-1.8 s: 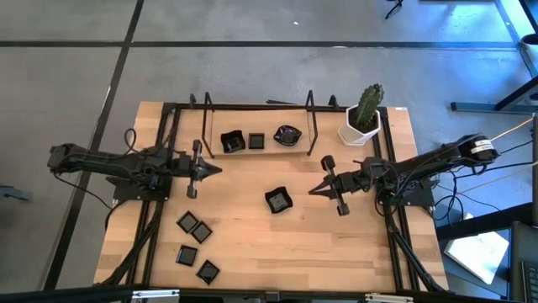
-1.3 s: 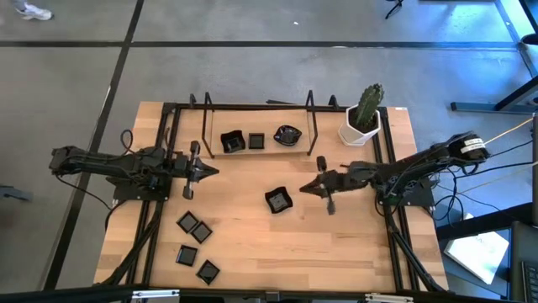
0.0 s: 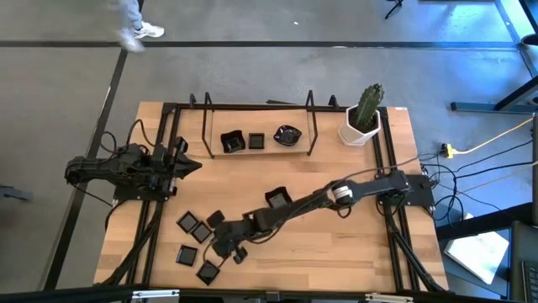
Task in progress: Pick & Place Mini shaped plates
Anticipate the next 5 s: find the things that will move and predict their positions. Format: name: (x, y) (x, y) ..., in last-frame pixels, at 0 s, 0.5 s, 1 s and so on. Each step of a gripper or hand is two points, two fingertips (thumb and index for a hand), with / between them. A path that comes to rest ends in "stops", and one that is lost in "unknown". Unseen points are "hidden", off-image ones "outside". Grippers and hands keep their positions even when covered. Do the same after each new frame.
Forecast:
small black square plate: (201, 232) (201, 232) (201, 232) (201, 232) (200, 231) (200, 229) (215, 217) (238, 183) (254, 141) stops
robot's right gripper: (214, 246)/(210, 241) (210, 245)/(205, 237) (208, 243)/(202, 235) (207, 238)/(202, 230) (207, 237)/(204, 232) (205, 232)/(204, 231) (214, 228)/(213, 228) (244, 186)/(244, 186) (257, 140)/(257, 140) stops

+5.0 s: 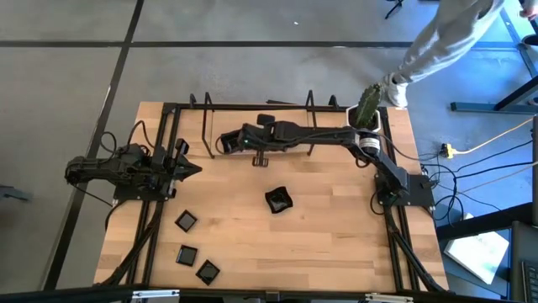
human hand: (520, 13)/(526, 18) outside outside outside outside outside outside outside outside outside (286, 8)/(292, 11)
robot's left gripper: (201, 169)/(201, 169) (201, 169)/(201, 169) (201, 169)/(201, 169) (201, 169)/(201, 169) (201, 169)/(201, 169) (201, 169)/(201, 169) (203, 171)/(203, 171) (203, 171)/(203, 171) (205, 173)/(205, 174) (215, 175)/(215, 175) (254, 206)/(254, 207)
robot's right gripper: (256, 138)/(256, 138) (255, 141)/(255, 141) (258, 142)/(258, 142) (258, 143)/(258, 142) (259, 143)/(259, 139) (263, 141)/(263, 136) (257, 166)/(257, 166) (299, 209)/(299, 208) (310, 222)/(310, 221) (318, 230)/(318, 229) (319, 228)/(318, 228)

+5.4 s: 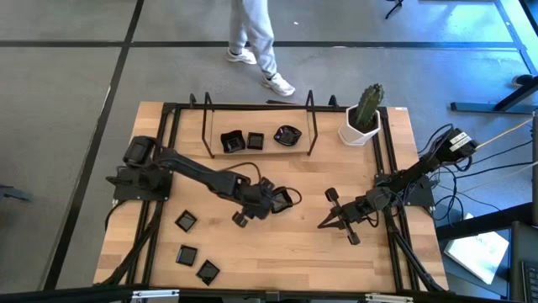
black wavy-edged plate: (278, 199) (278, 199) (275, 195) (261, 173) (247, 152) (235, 141) stops
robot's left gripper: (267, 205)/(262, 212) (273, 196)/(266, 204) (274, 197)/(268, 204) (271, 199)/(270, 200) (258, 168)/(258, 168) (236, 154)/(236, 154) (234, 151)/(234, 151) (233, 151)/(233, 151) (233, 147)/(233, 147) stops

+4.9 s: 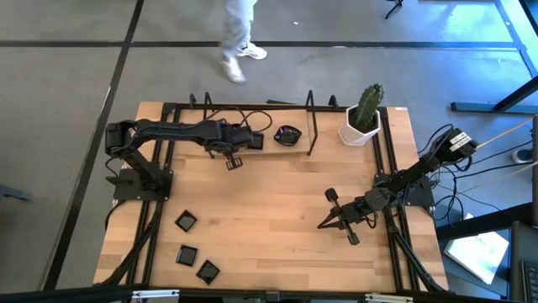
human hand: outside outside (313, 15)/(307, 18) (350, 28)/(344, 31) (406, 30)/(400, 35) (453, 45)/(451, 49) (477, 51)/(483, 56) (482, 41)/(488, 47) (486, 30)/(492, 38) stops
robot's left gripper: (232, 146)/(232, 146) (234, 145)/(235, 149) (237, 144)/(239, 152) (223, 157)/(224, 163) (194, 189)/(194, 189) (194, 195)/(194, 195) (192, 200)/(192, 200) (184, 215)/(187, 222) (190, 222)/(193, 231) (190, 219)/(194, 228) (189, 218)/(192, 227)

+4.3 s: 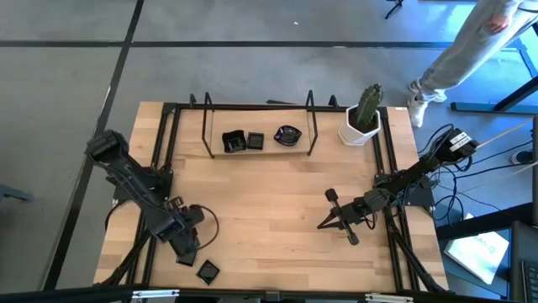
small black square plate: (186, 221) (188, 219) (190, 218) (192, 217) (215, 211) (250, 162) (255, 147) (257, 139) stops
human hand: (489, 24)/(494, 32) (490, 28)/(495, 35) (491, 31)/(497, 39) (492, 35)/(498, 42) (495, 45)/(502, 51) outside outside outside outside (491, 51)/(497, 60) outside
robot's left gripper: (190, 220)/(194, 229) (190, 219)/(193, 228) (188, 218)/(191, 227) (192, 225)/(192, 225) (216, 216)/(216, 217) (249, 168)/(249, 168) (255, 149)/(255, 149) (256, 145)/(256, 145) (257, 146)/(256, 147) (257, 142)/(256, 147) (258, 140)/(257, 148)

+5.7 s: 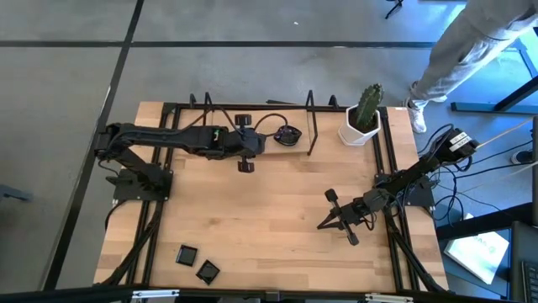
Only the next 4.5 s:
human hand: outside (462, 54)/(471, 58) (475, 36)/(487, 38) (477, 19)/(484, 21) (486, 13)/(490, 20) (487, 25)/(491, 32) outside outside outside outside
robot's left gripper: (259, 136)/(260, 143) (259, 138)/(260, 143) (256, 140)/(256, 145) (252, 145)/(252, 150) (254, 158)/(253, 163) (252, 153)/(252, 157) (248, 144)/(248, 144) (245, 158)/(245, 159) (223, 191)/(223, 192) (217, 180)/(217, 181)
robot's right gripper: (318, 230)/(317, 229) (318, 230)/(317, 229) (318, 229)/(318, 228) (318, 229)/(318, 229) (319, 233)/(319, 232) (319, 233)/(319, 232) (319, 233)/(319, 232) (319, 233)/(319, 233) (309, 227)/(309, 226) (299, 233)/(299, 233)

